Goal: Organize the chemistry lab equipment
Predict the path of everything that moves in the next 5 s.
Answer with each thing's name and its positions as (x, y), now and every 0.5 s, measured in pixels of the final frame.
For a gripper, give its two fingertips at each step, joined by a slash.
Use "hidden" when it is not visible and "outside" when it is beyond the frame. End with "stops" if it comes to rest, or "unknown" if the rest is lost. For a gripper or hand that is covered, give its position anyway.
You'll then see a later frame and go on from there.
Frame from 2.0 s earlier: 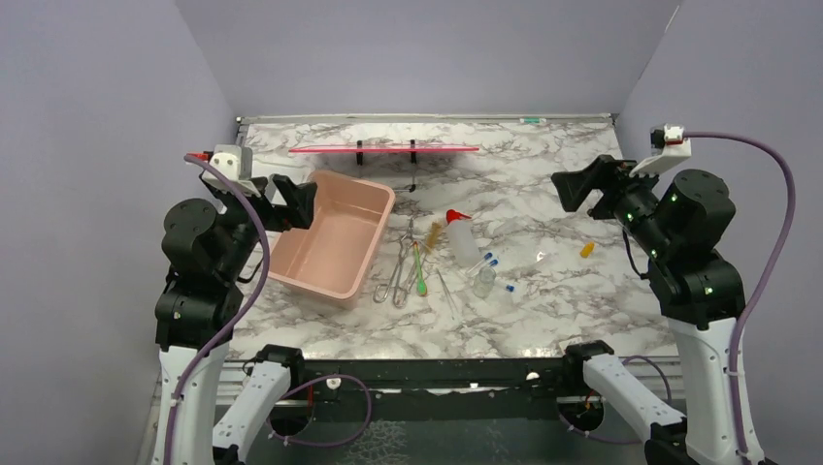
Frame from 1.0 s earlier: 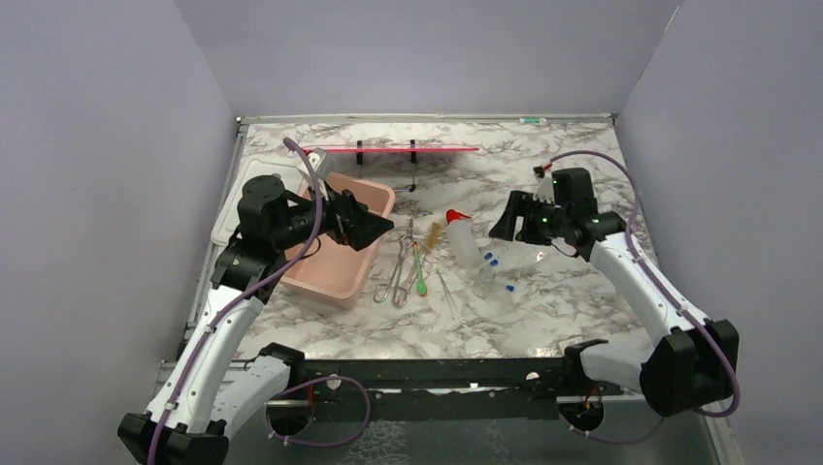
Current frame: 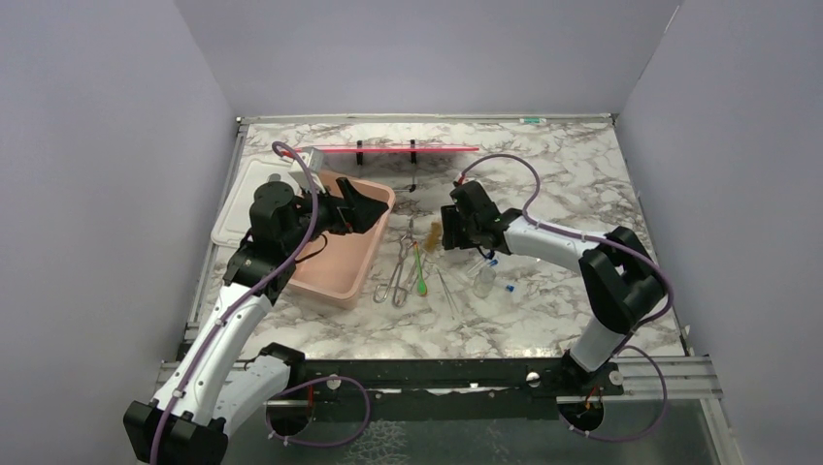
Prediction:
wash bottle with red nozzle: (462, 239) (454, 225) (425, 232) (414, 235) (406, 238) (403, 238) (345, 211) hidden (331, 218) stops
robot's left gripper: (361, 203)/(387, 203) (372, 211)/(396, 207) (400, 227)/(418, 221) (403, 235)/(420, 227) (405, 239)/(417, 234) (398, 233)/(411, 231) (329, 200)/(352, 199) (324, 224)/(346, 222) (315, 209)/(336, 205) (320, 211)/(342, 207) (313, 213)/(342, 208)
robot's right gripper: (446, 241)/(466, 239) (448, 242)/(464, 236) (428, 257)/(436, 242) (423, 260)/(428, 243) (420, 262)/(424, 244) (419, 259)/(429, 230) (431, 234)/(449, 210) (431, 245)/(450, 225) stops

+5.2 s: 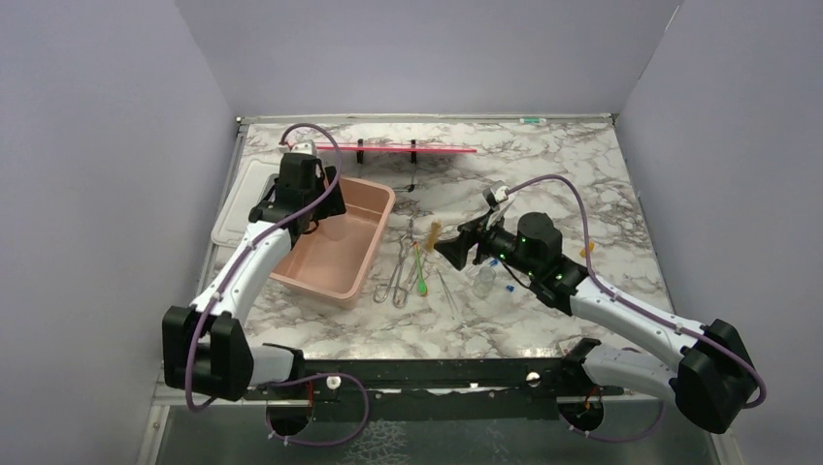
robot's left gripper: (308, 208)/(339, 202) (341, 198)/(371, 201) (437, 237)/(460, 257) (476, 255)/(502, 282) (475, 268)/(495, 288) (479, 275)/(492, 286) (473, 253)/(487, 264) (371, 178)/(391, 182) (324, 232)/(342, 232) (311, 247)/(329, 243) (312, 242)/(328, 236)
robot's right gripper: (435, 244)/(456, 228) (460, 221)/(487, 220) (508, 208)/(531, 221) (528, 209)/(546, 228) (529, 211)/(549, 229) (529, 212)/(549, 230) (530, 214)/(549, 232) (526, 216)/(545, 233) stops

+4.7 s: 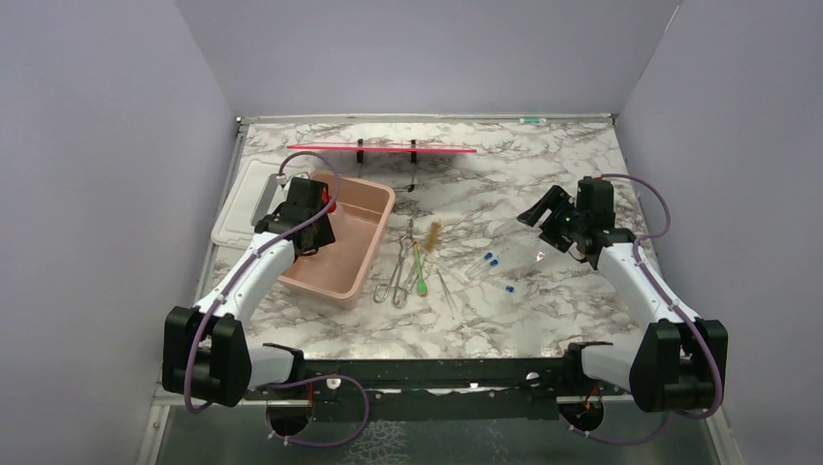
thin clear pipette: (437, 262) (437, 262) (437, 262) (437, 262) (437, 262) (437, 262) (437, 262) (432, 248) (425, 231) (409, 223) (403, 223)
robot's left gripper: (308, 242)/(325, 237) (312, 241)/(329, 235) (308, 238)/(330, 230) (302, 226)/(326, 217) (332, 197)/(356, 198) (330, 210)/(357, 221) (325, 219)/(353, 230) (326, 219)/(355, 228) (354, 222)/(376, 228) (397, 243)/(408, 245) (405, 237)/(409, 237)
robot's right gripper: (520, 217)/(539, 234) (520, 217)/(539, 234) (520, 217)/(538, 234) (516, 218)/(534, 233) (480, 232)/(498, 238) (438, 271)/(457, 264) (428, 261)/(443, 254) (433, 254)/(433, 254) (424, 219)/(425, 219) (402, 219)/(403, 219) (398, 223)/(398, 223)

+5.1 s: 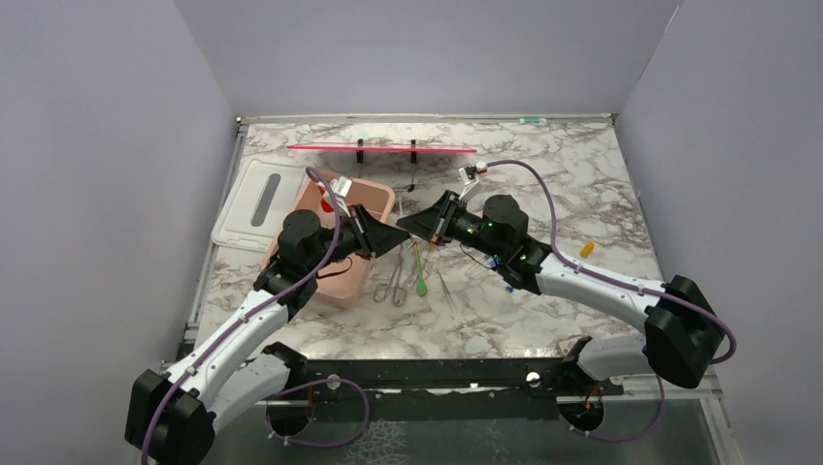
thin clear pipette: (403, 224) (400, 225) hidden (346, 258) stops
green and red plastic spoons: (419, 271) (419, 271) (419, 271) (419, 271) (419, 271) (419, 271) (418, 271) (422, 261) (375, 237) (349, 240) (349, 246)
robot's left gripper: (406, 232)/(409, 232) (404, 232)/(404, 232) (364, 223)/(364, 223) (347, 248)/(350, 249) (349, 230)/(362, 232) (343, 220)/(362, 221) (329, 222)/(352, 223) (324, 225)/(346, 226) (293, 232)/(316, 231) (262, 250)/(287, 246) (258, 257)/(284, 253)
robot's right gripper: (398, 223)/(398, 223) (396, 224)/(401, 225) (419, 218)/(428, 219) (434, 239)/(444, 241) (437, 251)/(449, 252) (415, 270)/(426, 268) (414, 267)/(418, 266) (419, 257)/(420, 257) (372, 231)/(373, 231) (341, 228)/(342, 228) (340, 233)/(351, 237)

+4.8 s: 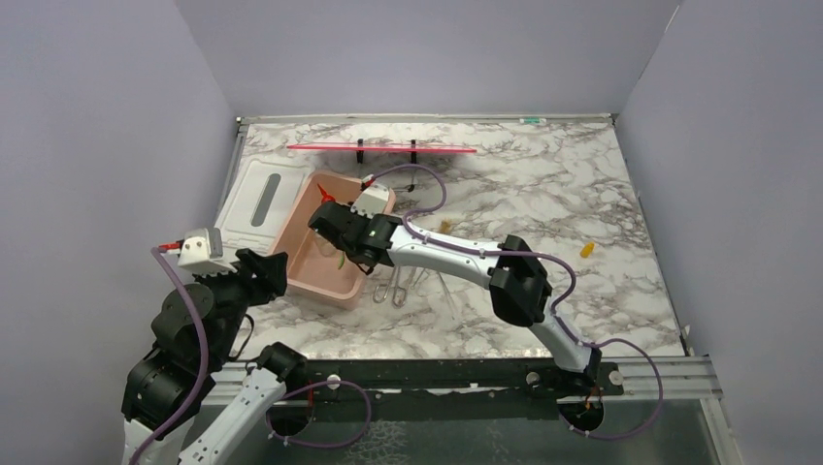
tan test tube brush: (430, 249) (430, 249) (430, 249) (430, 249) (430, 249) (430, 250) (430, 250) (423, 232) (376, 215) hidden (351, 257)
robot's left gripper: (258, 256)/(284, 252) (261, 255)/(287, 250) (288, 249)/(314, 246) (300, 242)/(327, 241) (308, 229)/(334, 229) (301, 227)/(328, 224) (296, 228)/(323, 225) (289, 226)/(316, 222) (242, 223)/(270, 214) (220, 227)/(248, 215) (215, 228)/(244, 216)
robot's right gripper: (342, 234)/(347, 236) (344, 231)/(355, 234) (392, 232)/(406, 236) (437, 252)/(450, 257) (432, 254)/(443, 257) (431, 255)/(440, 257) (428, 255)/(432, 256) (430, 242)/(430, 242) (372, 222)/(372, 222) (339, 229)/(339, 229) (342, 237)/(347, 239)

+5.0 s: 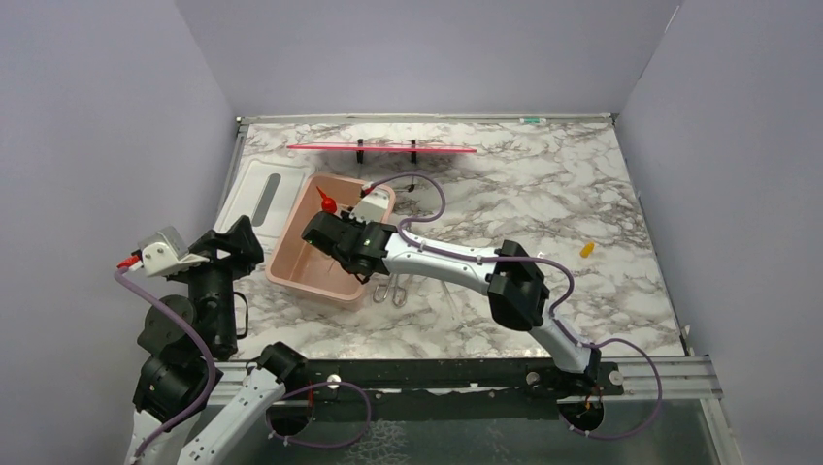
metal tweezers: (446, 292) (446, 292) (446, 292) (446, 292) (446, 292) (436, 280) (374, 246) (340, 238) (335, 244) (336, 252) (337, 256)
robot's left gripper: (215, 228)/(244, 216) (214, 228)/(243, 216) (249, 216)/(281, 208) (306, 200)/(340, 194) (310, 192)/(344, 187) (304, 199)/(337, 194) (283, 207)/(316, 196) (229, 212)/(263, 197) (198, 230)/(233, 210) (196, 232)/(232, 212) (232, 212)/(272, 201)
robot's right gripper: (343, 237)/(346, 238) (338, 229)/(348, 231) (393, 205)/(411, 207) (429, 268)/(450, 268) (439, 285)/(450, 283) (439, 281)/(439, 281) (379, 226)/(379, 226) (334, 223)/(334, 223) (336, 228)/(336, 228) (338, 228)/(343, 230) (350, 216)/(362, 217)

